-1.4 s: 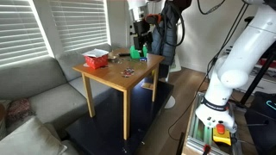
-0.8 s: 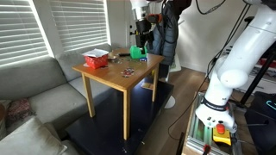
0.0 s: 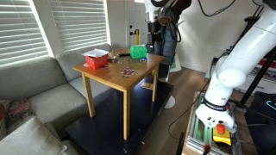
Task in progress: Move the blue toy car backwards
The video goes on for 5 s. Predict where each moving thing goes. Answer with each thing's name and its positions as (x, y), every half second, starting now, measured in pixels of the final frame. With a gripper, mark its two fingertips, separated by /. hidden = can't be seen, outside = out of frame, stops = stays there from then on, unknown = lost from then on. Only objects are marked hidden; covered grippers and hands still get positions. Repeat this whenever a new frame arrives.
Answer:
blue toy car: (143, 59) (143, 59) (143, 59) (143, 59) (143, 59) (143, 59) (143, 59) (143, 59) (142, 58) (139, 53) (134, 54)
gripper: (159, 49)/(153, 51) (155, 49)/(151, 53) (152, 51)/(148, 55) (152, 51)/(148, 55) (150, 54)/(147, 57) (147, 55)/(144, 59) (144, 58)/(142, 61) (142, 59)/(141, 61) (142, 58)/(141, 59) (140, 53)/(137, 54) (135, 54)/(132, 55)

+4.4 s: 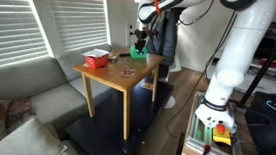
blue toy car: (140, 53) (134, 54) (132, 56) (131, 57) stops
gripper: (140, 53)/(138, 54) (136, 53)/(133, 54) (132, 56)/(129, 57) (132, 57)/(129, 58) (131, 57)/(129, 58) (131, 58)/(128, 59) (132, 56)/(126, 58) (133, 55)/(126, 58) (139, 52)/(132, 55) (147, 43)/(140, 45) (152, 39)/(145, 41)

